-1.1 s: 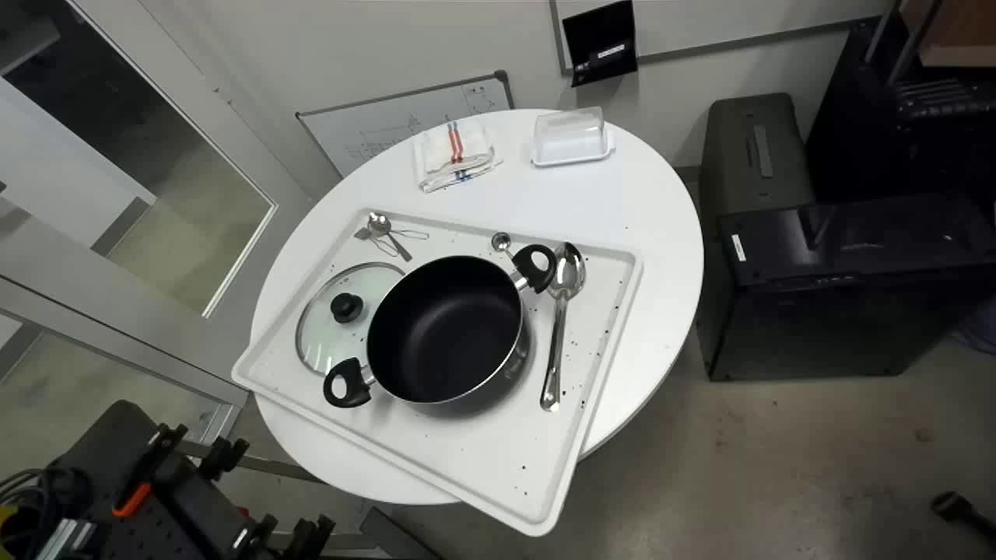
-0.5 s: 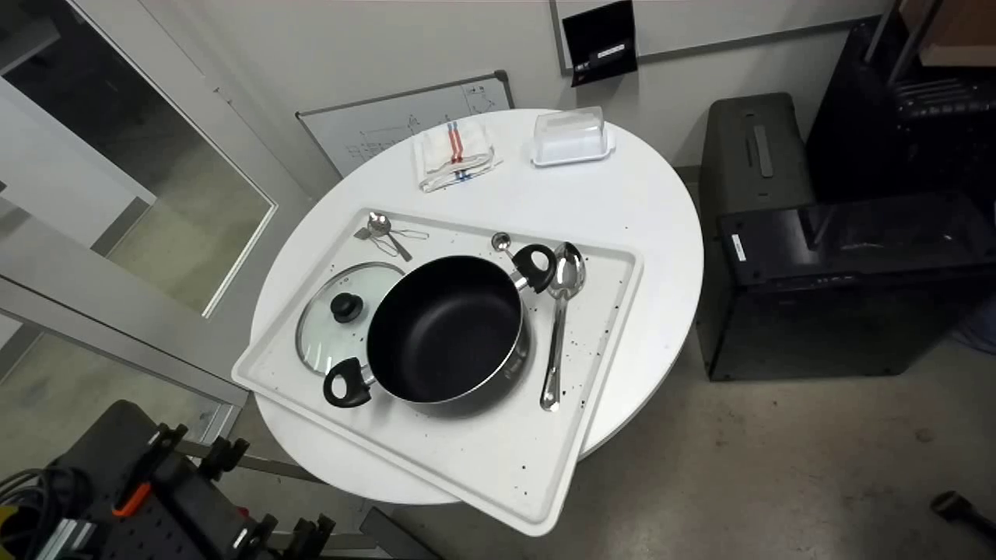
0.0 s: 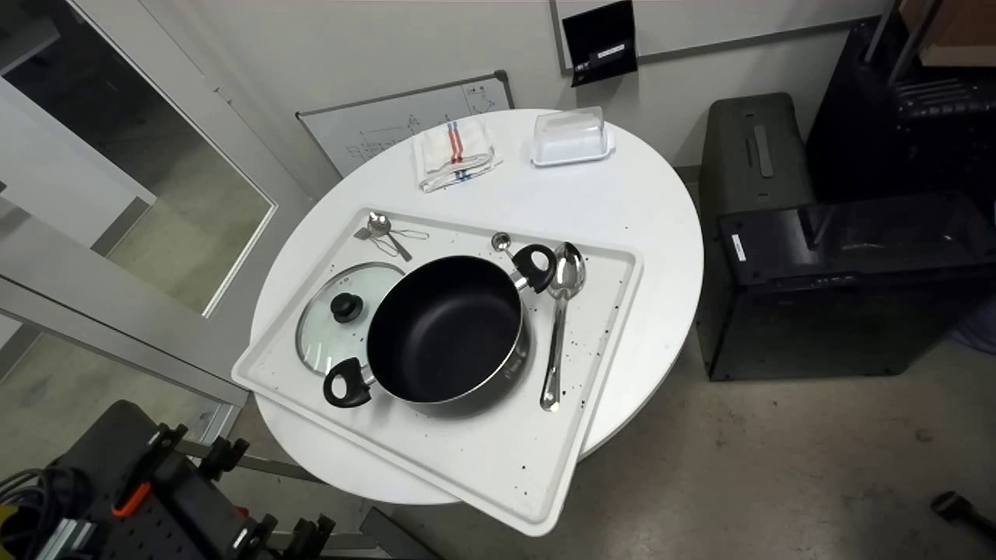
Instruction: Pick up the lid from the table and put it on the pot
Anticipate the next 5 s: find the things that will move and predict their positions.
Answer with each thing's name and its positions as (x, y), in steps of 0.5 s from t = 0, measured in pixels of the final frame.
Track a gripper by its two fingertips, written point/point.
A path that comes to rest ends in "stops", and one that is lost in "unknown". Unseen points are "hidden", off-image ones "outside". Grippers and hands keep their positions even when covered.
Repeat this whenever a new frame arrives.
glass lid with black knob: (353, 319) (353, 319) (353, 319) (353, 319) (353, 319) (353, 319) (353, 319) (353, 319) (358, 317) (356, 313) (335, 299)
gripper: outside outside (40, 256)/(8, 218) (194, 266)/(156, 243) (280, 279)/(242, 266) (320, 290)/(284, 281) (347, 298)/(314, 293) (363, 308)/(330, 304) (362, 307)/(342, 304) (360, 299)/(342, 297) (340, 288)/(322, 286)

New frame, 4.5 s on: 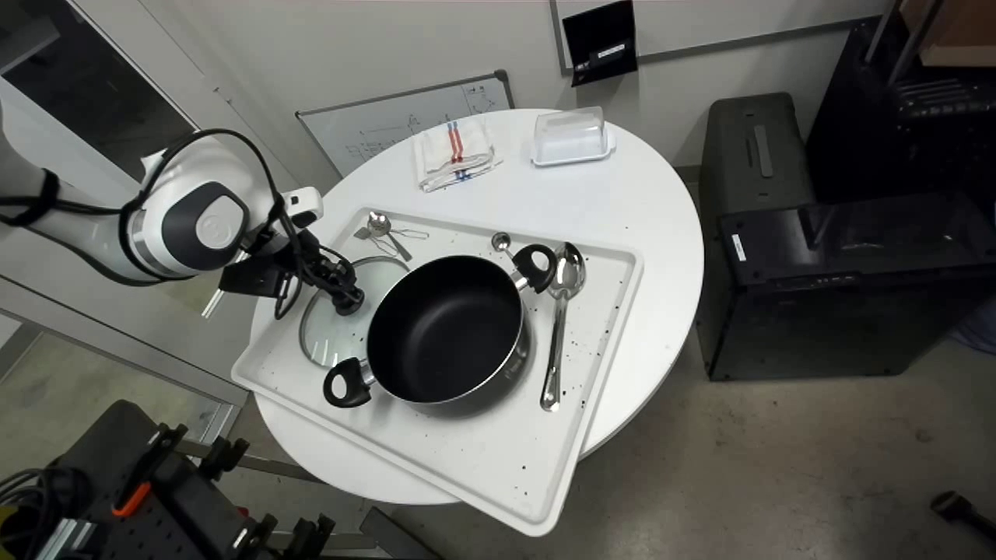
glass lid with black knob: (356, 313) (334, 298) (320, 288) (318, 284) (343, 297) (377, 313) (411, 324) (431, 326) stops
gripper: (359, 299)/(342, 297) (338, 287)/(320, 284) (317, 272)/(299, 268) (314, 266)/(295, 260) (341, 286)/(324, 274) (377, 303)/(361, 286) (410, 318)/(397, 298) (436, 319)/(424, 297) (445, 319)/(434, 298) (438, 319)/(428, 298) (436, 324)/(424, 297)

